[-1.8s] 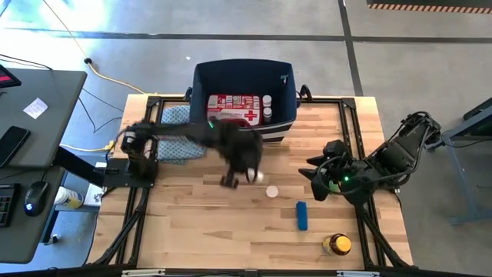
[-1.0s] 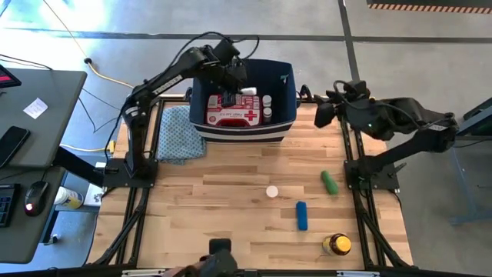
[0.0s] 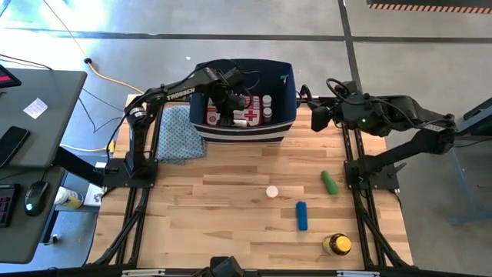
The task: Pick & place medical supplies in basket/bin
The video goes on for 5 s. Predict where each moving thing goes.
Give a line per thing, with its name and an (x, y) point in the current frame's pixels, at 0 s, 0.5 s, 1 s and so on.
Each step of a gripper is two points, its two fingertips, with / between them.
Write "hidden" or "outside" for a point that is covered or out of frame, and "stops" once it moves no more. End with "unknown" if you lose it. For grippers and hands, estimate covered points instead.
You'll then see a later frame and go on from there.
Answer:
robot's left gripper: (233, 121)/(233, 125) (234, 121)/(234, 127) (236, 111)/(237, 121) (235, 94)/(237, 103) (228, 93)/(231, 100) (226, 95)/(228, 103) (230, 99)/(231, 107) (197, 110)/(196, 117) (179, 111)/(178, 119) (189, 105)/(190, 111) (193, 103)/(194, 109)
robot's right gripper: (308, 103)/(317, 99) (308, 105)/(317, 100) (304, 121)/(311, 115) (314, 137)/(323, 132) (306, 156)/(315, 150) (301, 184)/(310, 177) (289, 204)/(299, 199) (284, 207)/(295, 203) (290, 217)/(301, 215) (302, 216)/(312, 213) (294, 215)/(303, 213)

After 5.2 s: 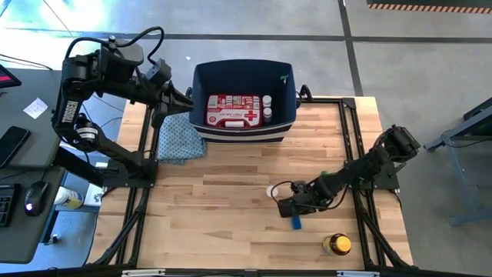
blue bandage roll: (295, 215) (292, 215) (289, 215) (287, 214) (286, 214) (285, 215) (284, 215) (281, 214) (285, 219) (284, 196) (269, 171)
robot's left gripper: (193, 103)/(194, 109) (191, 111)/(191, 118) (183, 112)/(182, 120) (186, 107)/(187, 114) (186, 103)/(189, 109) (187, 104)/(189, 110) (192, 110)/(192, 117) (193, 112)/(193, 120) (207, 109)/(207, 117) (211, 108)/(213, 114) (224, 86)/(225, 95)
robot's right gripper: (288, 214)/(297, 213) (286, 210)/(295, 210) (286, 210)/(292, 209) (285, 208)/(292, 206) (281, 206)/(290, 203) (281, 216)/(289, 213) (280, 216)/(288, 215) (275, 213)/(282, 212) (282, 218)/(284, 217) (283, 193)/(285, 192) (266, 116)/(267, 115)

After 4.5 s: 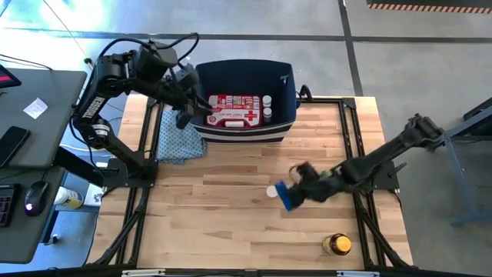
blue bandage roll: (284, 196) (269, 171) (253, 145) (237, 119) (238, 127) stops
robot's left gripper: (211, 108)/(213, 114) (224, 86)/(225, 95) (224, 71)/(226, 80) (221, 73)/(223, 82) (210, 65)/(213, 74) (209, 64)/(211, 73) (209, 58)/(212, 68) (209, 58)/(212, 68) (208, 50)/(211, 58) (209, 72)/(211, 78) (216, 86)/(218, 93)
robot's right gripper: (283, 193)/(285, 192) (266, 116)/(267, 115) (236, 94)/(238, 92) (234, 118)/(235, 117) (234, 130)/(235, 128) (237, 130)/(239, 125) (240, 122)/(243, 115) (253, 108)/(257, 100) (259, 157)/(262, 146) (267, 195)/(269, 184) (270, 201)/(273, 186)

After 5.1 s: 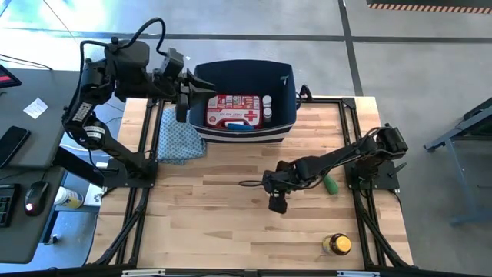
white-capped pill bottle: hidden hidden hidden (272, 192) (272, 192) (272, 192) (268, 184) (255, 138) hidden hidden hidden
robot's left gripper: (216, 87)/(218, 94) (217, 87)/(219, 94) (218, 86)/(219, 94) (218, 87)/(220, 94) (223, 89)/(225, 96) (223, 90)/(225, 98) (223, 90)/(225, 98) (222, 85)/(224, 94) (209, 65)/(212, 73) (193, 48)/(197, 55) (194, 46)/(197, 53)
robot's right gripper: (269, 201)/(273, 185) (267, 194)/(271, 178) (265, 197)/(270, 181) (267, 200)/(273, 186) (266, 199)/(271, 185) (267, 199)/(271, 189) (266, 196)/(269, 187) (245, 149)/(249, 138) (253, 92)/(261, 85) (256, 101)/(264, 95) (262, 110)/(269, 104)

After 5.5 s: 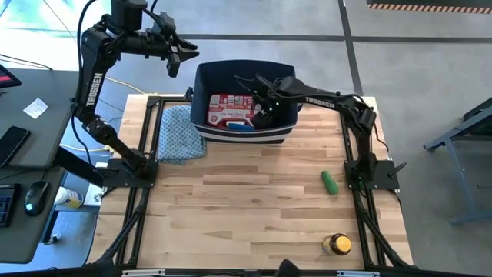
robot's left gripper: (197, 48)/(199, 54) (197, 48)/(199, 54) (197, 48)/(199, 54) (197, 47)/(199, 54) (198, 47)/(201, 53) (199, 45)/(201, 51) (200, 42)/(203, 48) (201, 40)/(204, 47) (203, 36)/(206, 43) (202, 34)/(205, 38) (195, 46)/(198, 49)
robot's right gripper: (261, 120)/(267, 113) (261, 124)/(267, 117) (259, 124)/(265, 117) (258, 124)/(264, 118) (258, 123)/(264, 116) (256, 123)/(263, 115) (256, 120)/(262, 113) (256, 115)/(263, 108) (255, 97)/(263, 90) (273, 103)/(282, 96) (297, 135)/(306, 130)

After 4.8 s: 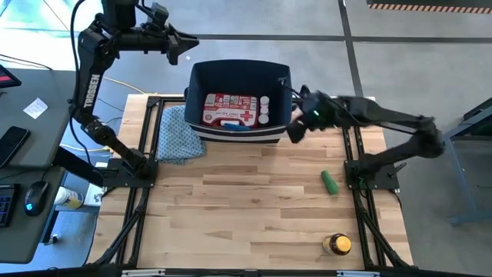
robot's left gripper: (197, 38)/(200, 42) (194, 58)/(197, 61) (204, 70)/(207, 74) (206, 73)/(208, 78) (206, 74)/(209, 80) (207, 74)/(209, 80) (204, 71)/(207, 77) (203, 68)/(207, 72) (200, 74)/(203, 79) stops
robot's right gripper: (285, 126)/(294, 119) (310, 149)/(318, 144) (319, 171)/(329, 167) (321, 176)/(330, 171) (319, 178)/(329, 173) (315, 178)/(325, 174) (311, 177)/(319, 173) (316, 181)/(322, 178) (313, 183)/(318, 180) (303, 180)/(305, 178) (307, 180)/(310, 173)

